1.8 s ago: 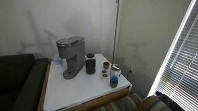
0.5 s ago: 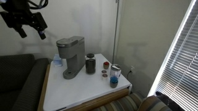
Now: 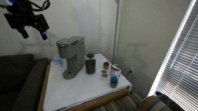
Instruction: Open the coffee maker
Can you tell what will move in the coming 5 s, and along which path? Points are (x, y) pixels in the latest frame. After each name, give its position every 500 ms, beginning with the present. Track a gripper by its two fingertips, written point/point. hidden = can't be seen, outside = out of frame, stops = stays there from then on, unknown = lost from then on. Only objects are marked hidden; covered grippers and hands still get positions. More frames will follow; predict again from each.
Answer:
gripper: (45, 38)/(28, 37) (56, 41)/(41, 39) (63, 48)/(49, 44) (55, 52)/(42, 48) (54, 54)/(41, 50) (55, 53)/(44, 48) (55, 57)/(49, 54) (57, 55)/(56, 54) (58, 56)/(58, 56) (61, 54)/(60, 54) (61, 54)/(61, 54)

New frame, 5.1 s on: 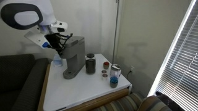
gray coffee maker: (72, 55) (72, 55) (72, 55) (73, 55) (74, 55) (74, 55) (74, 55) (74, 54) (74, 54) (75, 53) (76, 52)
gripper: (61, 54)/(61, 54) (58, 52)/(58, 52) (56, 48)/(56, 48) (57, 48)/(57, 48) (60, 48)/(60, 48) (61, 47)/(61, 47) (61, 42)/(61, 42) (61, 38)/(61, 38) (62, 37)/(62, 37) (64, 32)/(64, 32) (67, 30)/(67, 30)

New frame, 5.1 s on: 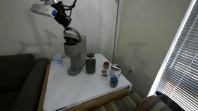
gripper: (68, 30)/(68, 30) (69, 27)/(69, 27) (71, 26)/(71, 26) (71, 26)/(71, 26) (72, 25)/(72, 25) (72, 26)/(72, 26) (73, 24)/(73, 24) (75, 23)/(75, 23) (75, 24)/(75, 24) (70, 26)/(69, 26) (56, 26)/(49, 26)

